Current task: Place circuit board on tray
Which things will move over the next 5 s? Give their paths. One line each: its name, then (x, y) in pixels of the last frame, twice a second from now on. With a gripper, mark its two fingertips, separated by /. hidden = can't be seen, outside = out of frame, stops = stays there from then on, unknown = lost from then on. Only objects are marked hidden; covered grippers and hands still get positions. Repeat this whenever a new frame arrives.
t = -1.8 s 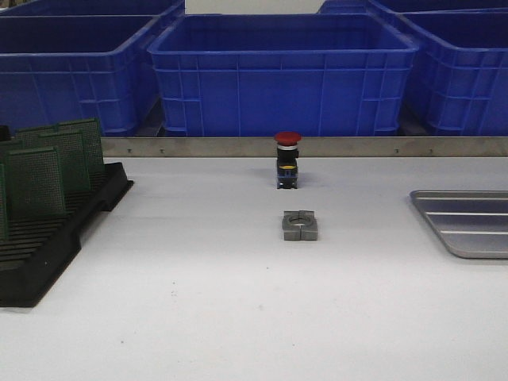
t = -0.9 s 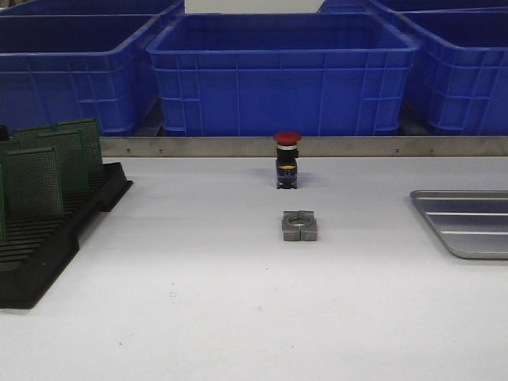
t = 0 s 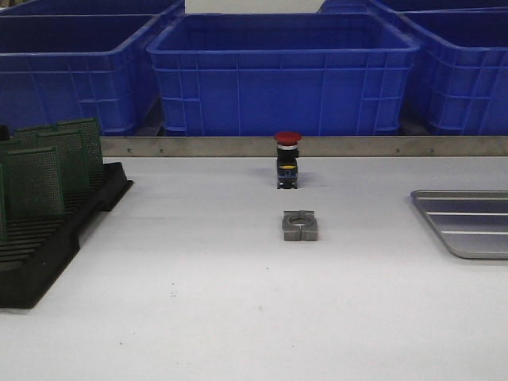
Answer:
green perforated circuit board: (63, 163) (63, 163) (63, 163) (63, 163) (65, 157) (83, 128) (177, 93) (283, 76) (337, 82) (353, 83) (353, 83)
robot's left gripper: outside outside (54, 68)/(49, 81) (70, 128)/(64, 141) (65, 146)/(63, 148) (80, 114)/(80, 114) (176, 61)/(176, 62) (285, 58)/(285, 59) (345, 64)/(344, 64) stops

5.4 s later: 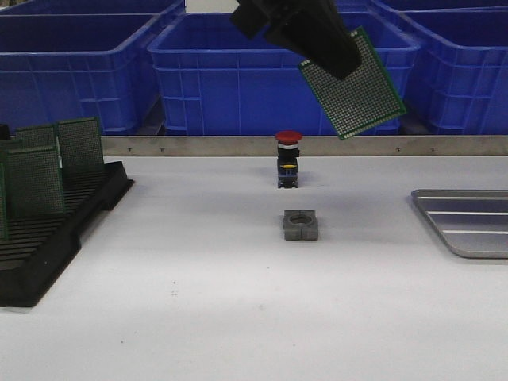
green perforated circuit board: (352, 83) (352, 83) (352, 83) (354, 89) (382, 105) (488, 160) (480, 200) (476, 216) stops
robot's left gripper: (348, 64)/(348, 64) (348, 64)/(348, 64) (348, 64)/(348, 64) (346, 67)/(345, 68) (341, 56)/(336, 71) (303, 52)/(299, 67) (302, 52)/(298, 67) (258, 39)/(255, 53) (135, 41)/(131, 56) (72, 85)/(64, 98) (53, 110)/(45, 123)
robot's right gripper: outside (415, 118)/(456, 98) (368, 115)/(406, 94) (364, 96)/(370, 92) (381, 110)/(382, 110) (506, 183)/outside (478, 208)/outside outside outside stops

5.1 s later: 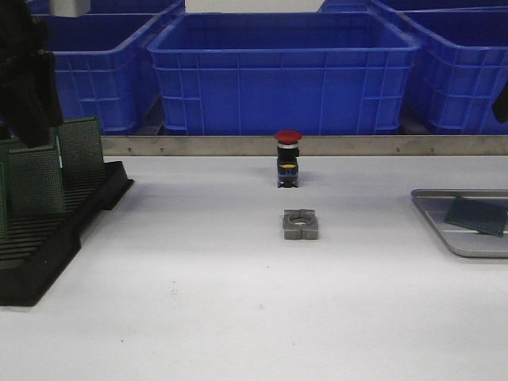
green perforated circuit board: (35, 183) (35, 183) (50, 159) (74, 119) (142, 102) (221, 93) (256, 88) (283, 84) (347, 91) (438, 128) (459, 193)
robot's left gripper: (51, 119)/(41, 133) (40, 155)/(32, 170) (31, 174)/(29, 175) (73, 111)/(73, 111) (120, 79)/(120, 80) (217, 85)/(217, 85) (272, 79)/(272, 79) (273, 79)/(272, 80) (273, 69)/(270, 85) (256, 73)/(251, 87) (256, 73)/(251, 87)
robot's right gripper: outside outside outside outside (453, 106)/(497, 107) (295, 84)/(323, 70) (288, 95)/(314, 78) (297, 109)/(298, 108) (327, 102)/(327, 102) (492, 160)/(493, 160) (491, 177)/outside

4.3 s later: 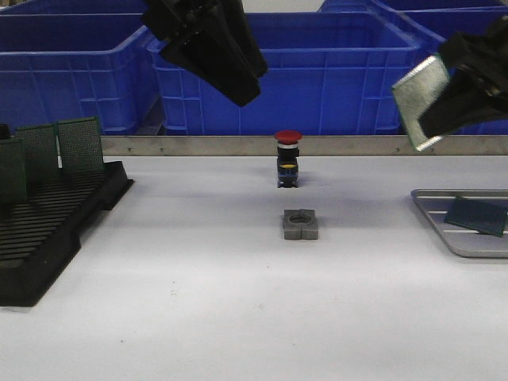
green perforated circuit board: (430, 102) (450, 167) (467, 219) stops
robot's left gripper: (257, 73)/(252, 87) (256, 73)/(251, 87) (242, 54)/(240, 61) outside outside outside outside stops
robot's right gripper: (438, 123)/(438, 124) (495, 178)/outside (503, 167)/outside outside outside outside stops

